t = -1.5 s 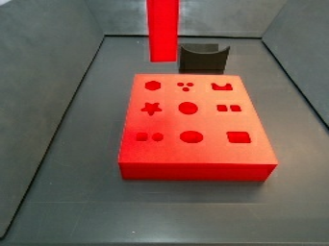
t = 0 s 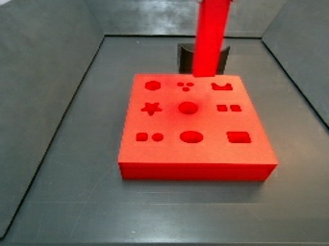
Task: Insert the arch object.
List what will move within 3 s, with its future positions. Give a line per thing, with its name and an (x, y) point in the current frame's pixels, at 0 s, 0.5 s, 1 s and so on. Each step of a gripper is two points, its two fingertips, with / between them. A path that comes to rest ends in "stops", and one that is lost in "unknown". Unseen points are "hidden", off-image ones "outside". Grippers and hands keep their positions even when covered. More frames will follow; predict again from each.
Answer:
red arch peg: (210, 37) (223, 38) (235, 40) (241, 41) (237, 43) (233, 48) (229, 54)
robot gripper: (200, 3)/(231, 2) (213, 9)/(244, 8) (226, 15)/(256, 14) (232, 19)/(261, 18) (229, 23)/(257, 23) (224, 31)/(252, 31) (220, 39)/(247, 39)

